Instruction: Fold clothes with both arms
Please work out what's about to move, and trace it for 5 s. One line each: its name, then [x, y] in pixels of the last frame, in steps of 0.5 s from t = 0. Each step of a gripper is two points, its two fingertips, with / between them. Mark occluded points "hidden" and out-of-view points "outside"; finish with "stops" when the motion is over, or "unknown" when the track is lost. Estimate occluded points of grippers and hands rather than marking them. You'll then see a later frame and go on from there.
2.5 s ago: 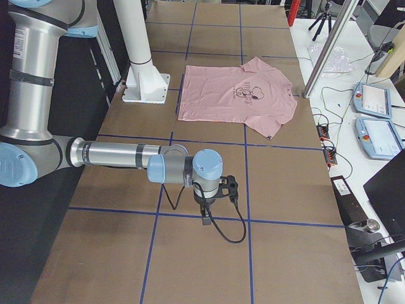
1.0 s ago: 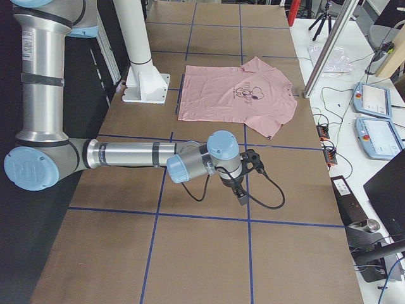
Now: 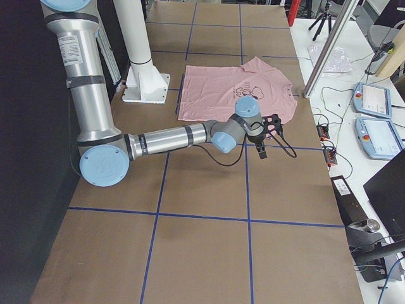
robot's right gripper: [259, 140]/[264, 156] [267, 126]/[269, 138] [269, 126]/[271, 135] [270, 129]/[272, 138] [270, 131]/[271, 139] [271, 129]/[272, 137] [271, 131]/[272, 139] [270, 131]/[271, 139] [270, 133]/[270, 139] [269, 134]/[270, 140] [270, 134]/[270, 134]

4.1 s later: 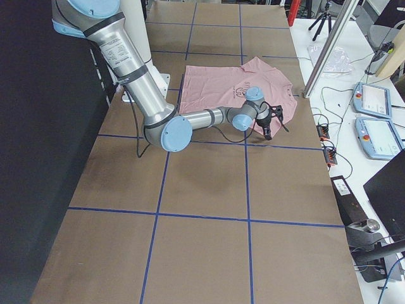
robot's left gripper: outside outside outside outside outside outside [248, 2]/[244, 6] [252, 24]/[251, 28] [257, 47]/[258, 51] [256, 55]/[256, 58] [255, 57]/[255, 61]
robot's right gripper: [270, 133]/[270, 140] [270, 134]/[270, 140] [271, 131]/[271, 132] [270, 110]/[270, 110] [267, 100]/[267, 100] [268, 91]/[268, 96] [278, 94]/[281, 105] [278, 117]/[285, 131] [277, 122]/[284, 136] stops

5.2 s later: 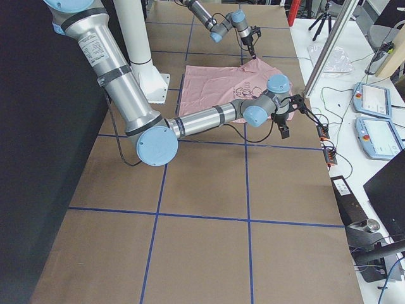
robot's left gripper: [255, 58]/[255, 60] [256, 59]/[256, 59] [257, 59]/[257, 59] [257, 69]/[257, 69] [257, 69]/[258, 73] [240, 58]/[240, 64] [215, 59]/[214, 64] [198, 61]/[197, 67] [191, 65]/[191, 69] [190, 66]/[189, 70] [189, 67]/[188, 70]
robot's right gripper: [277, 123]/[284, 138] [277, 123]/[284, 138] [277, 123]/[284, 138] [277, 123]/[284, 138] [276, 118]/[282, 133] [257, 98]/[258, 112] [215, 89]/[212, 101] [193, 97]/[189, 109] [191, 99]/[187, 111] stops

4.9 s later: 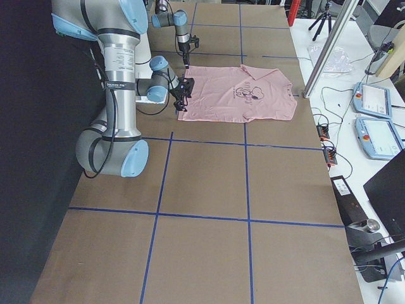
robot's left gripper: [189, 67]/[188, 70] [188, 69]/[188, 69] [188, 69]/[188, 69] [188, 69]/[188, 69] [189, 69]/[189, 69] [189, 69]/[189, 69] [189, 69]/[189, 69] [189, 68]/[189, 69] [186, 57]/[186, 57] [188, 37]/[188, 37] [205, 45]/[205, 45]
robot's right gripper: [190, 99]/[187, 111] [190, 99]/[186, 111] [190, 102]/[186, 114] [190, 109]/[186, 119] [188, 114]/[185, 123] [185, 115]/[182, 123] [183, 116]/[181, 122] [183, 117]/[182, 117] [180, 100]/[180, 100] [179, 79]/[178, 79] [201, 79]/[201, 80]

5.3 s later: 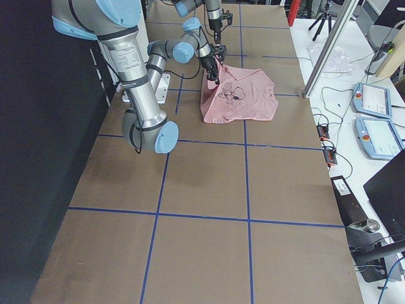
pink printed T-shirt: [237, 94] [241, 94] [245, 94] [248, 95] [248, 95] [248, 95] [248, 95] [248, 95] [249, 93] [254, 87] [258, 81]
robot's left gripper: [221, 50]/[221, 50] [242, 48]/[242, 48] [256, 56]/[256, 56] [263, 59]/[263, 60] [261, 50]/[259, 57] [241, 51]/[238, 57] [225, 65]/[224, 68] [223, 67]/[223, 70] [223, 68]/[223, 68] [235, 59]/[235, 59] [263, 51]/[263, 51]
robot's right gripper: [220, 85]/[220, 85] [243, 92]/[243, 92] [264, 102]/[264, 102] [275, 114]/[275, 115] [274, 107]/[274, 115] [269, 101]/[270, 112] stops

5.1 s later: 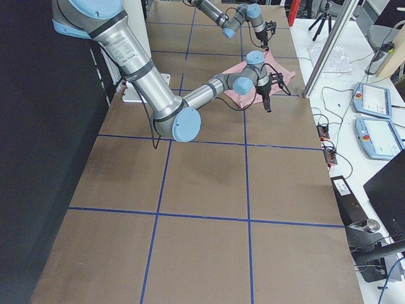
pink printed T-shirt: [258, 80] [259, 80] [261, 79] [261, 79] [261, 79] [261, 79] [261, 79] [259, 79] [255, 81] [248, 84] [241, 87]
robot's left gripper: [267, 52]/[267, 52] [277, 50]/[277, 51] [274, 41]/[271, 48] [273, 40]/[270, 48] [272, 42]/[269, 50] [271, 43]/[269, 50] [271, 43]/[268, 50] [271, 43]/[268, 50] [270, 44]/[267, 51] [267, 48]/[264, 55] [253, 57]/[251, 62]
robot's right gripper: [268, 101]/[269, 112] [268, 99]/[269, 110] [261, 87]/[260, 98] [248, 85]/[247, 93] [243, 91]/[242, 98] [240, 94]/[239, 101] [239, 97]/[238, 100] [239, 97]/[238, 97] [231, 97]/[231, 97] [208, 95]/[207, 96] [195, 94]/[194, 95]

